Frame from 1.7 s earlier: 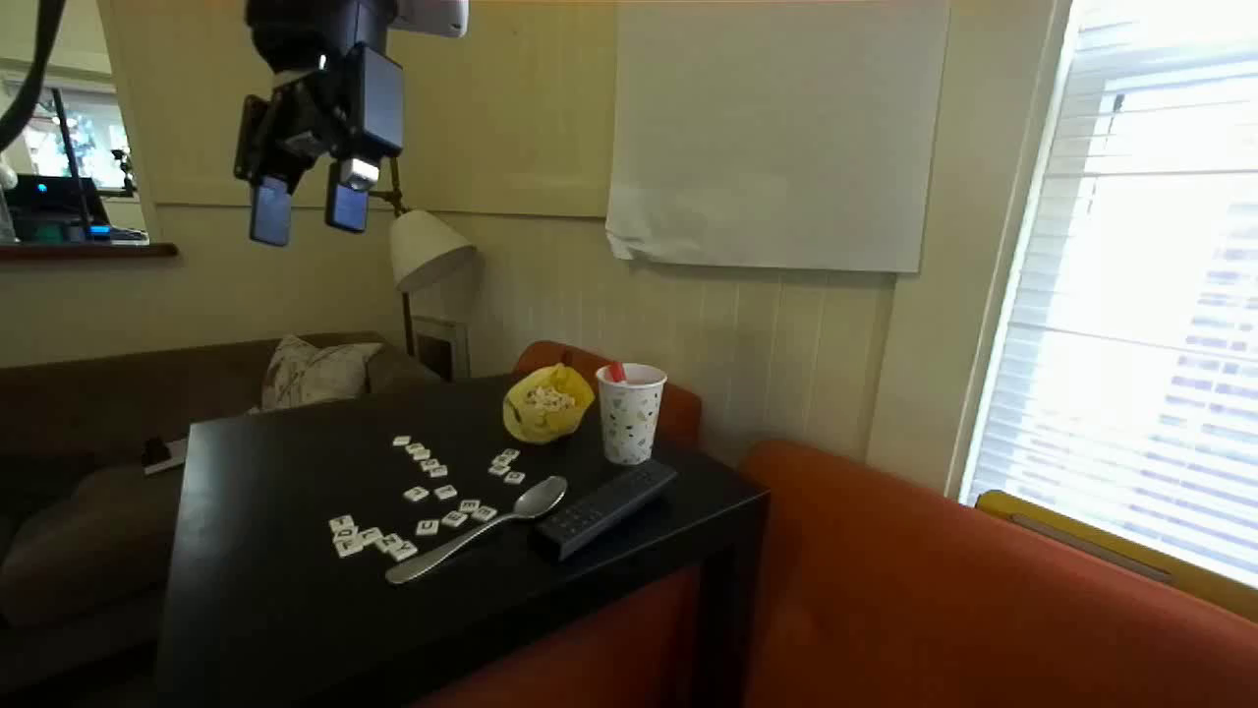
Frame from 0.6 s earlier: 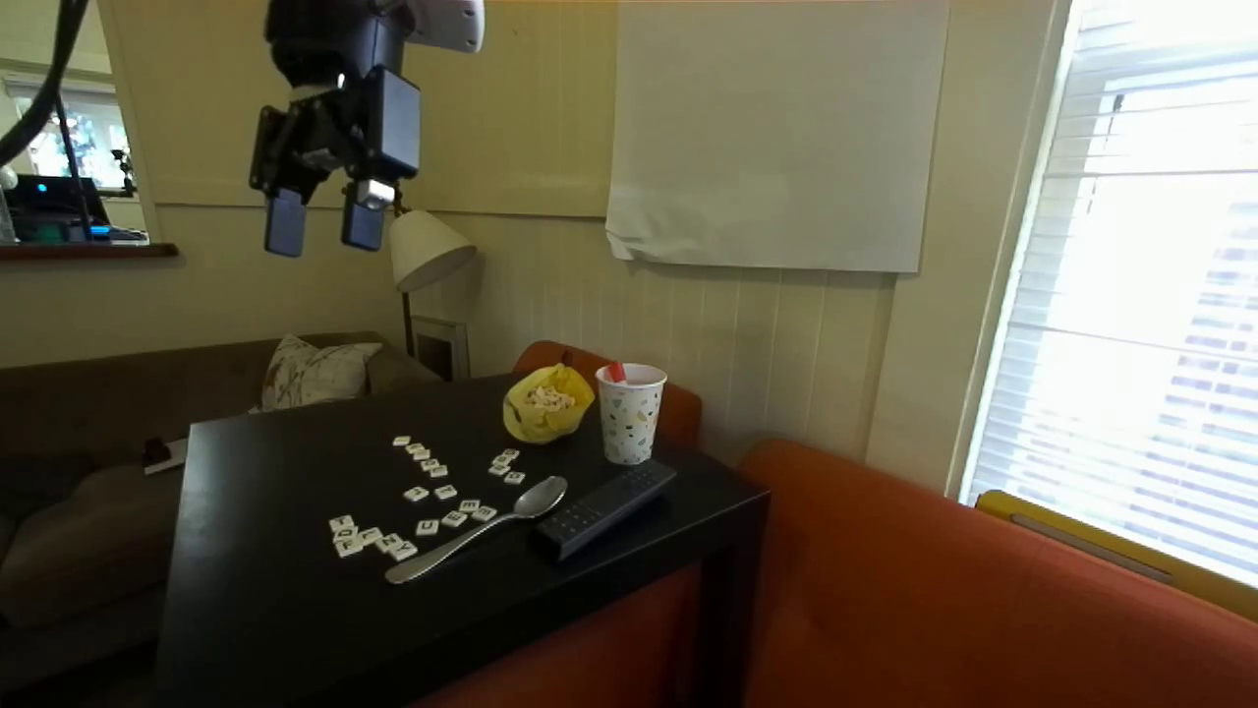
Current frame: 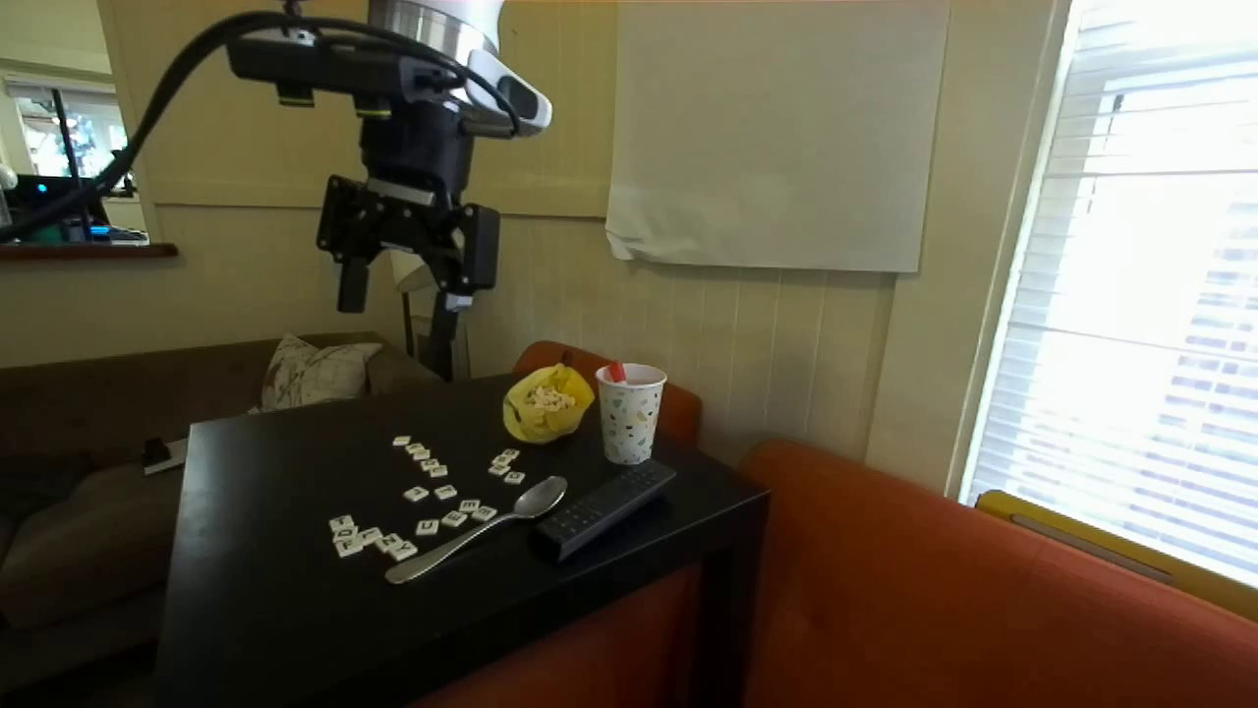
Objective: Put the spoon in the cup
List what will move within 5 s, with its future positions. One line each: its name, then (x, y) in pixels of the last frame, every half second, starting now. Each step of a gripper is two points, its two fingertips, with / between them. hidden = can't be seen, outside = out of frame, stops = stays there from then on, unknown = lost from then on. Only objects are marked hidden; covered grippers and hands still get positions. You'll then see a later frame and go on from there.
gripper: (440, 339)/(356, 314) (444, 345)/(360, 320) (476, 394)/(396, 370) (493, 457)/(417, 429) (510, 466)/(441, 438) (517, 458)/(450, 434) (515, 483)/(452, 456) (506, 505)/(446, 477) (501, 527)/(466, 510) (490, 540)/(477, 533) (485, 544)/(479, 540)

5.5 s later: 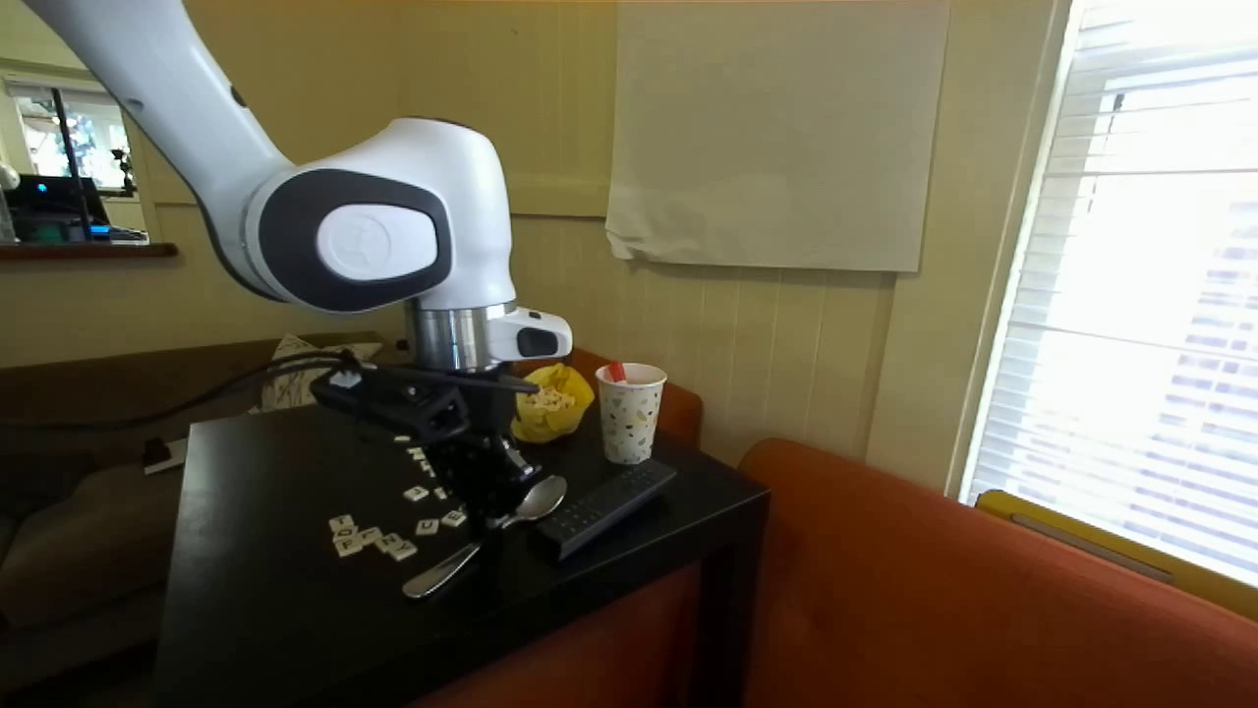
metal spoon: (485, 535) (461, 469) (435, 338) (460, 260) (509, 232) (605, 191) (645, 193) (651, 224) (653, 248) stops
gripper: (491, 546)/(484, 542) (468, 489)/(459, 489) (428, 345)/(420, 349) (459, 289)/(451, 295) (533, 237)/(527, 245) (613, 184)/(611, 191) (650, 186)/(650, 192) (653, 222)/(655, 225) (654, 242)/(656, 245) stops

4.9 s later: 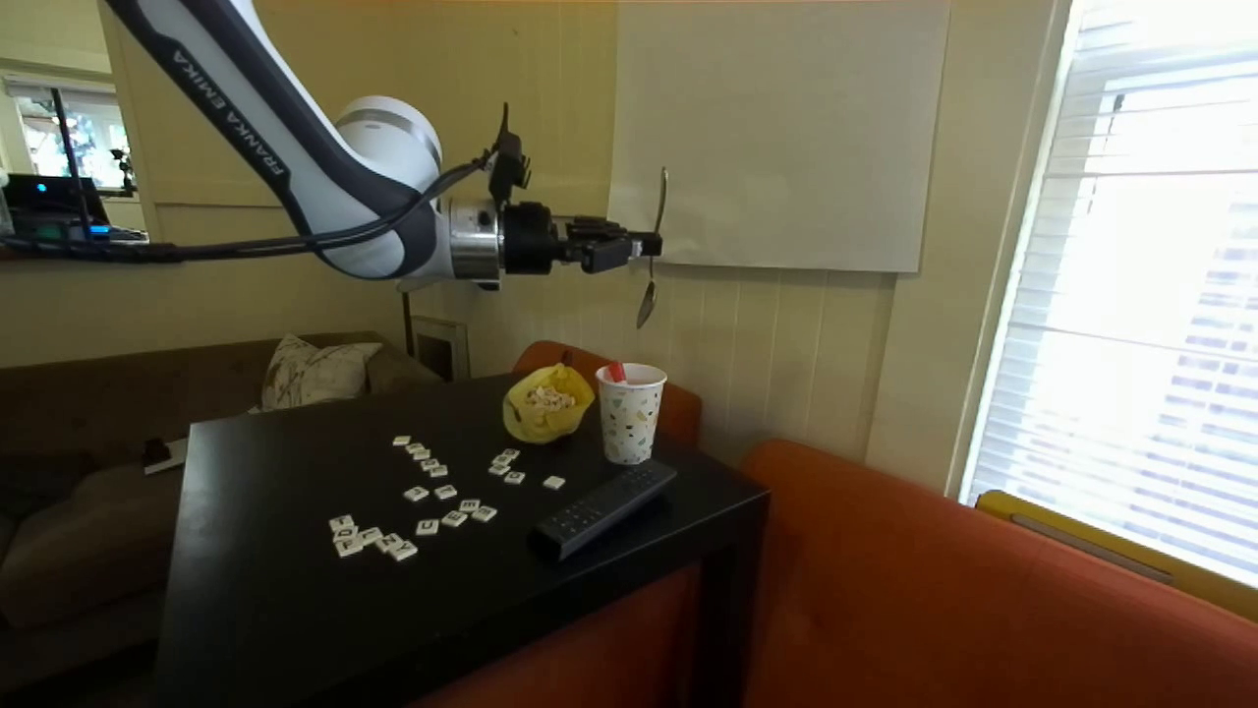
metal spoon: (653, 250) (653, 286) (647, 315) (641, 342) (670, 383) hidden hidden hidden hidden hidden hidden
white speckled paper cup: (629, 413) (629, 413) (629, 412) (629, 412) (647, 410) (655, 481) (651, 579) (651, 641) (663, 681) stops
red-capped marker: (625, 407) (625, 407) (626, 406) (627, 406) (645, 404) (667, 484) (682, 595) (684, 610) stops
gripper: (655, 243)/(657, 246) (655, 277)/(656, 280) (648, 313)/(650, 316) (641, 339)/(643, 342) (636, 344)/(641, 352) (628, 327)/(638, 349) (622, 318)/(634, 344) (627, 335)/(627, 359) (615, 355)/(606, 379) (545, 365)/(516, 384) (430, 211)/(361, 199)

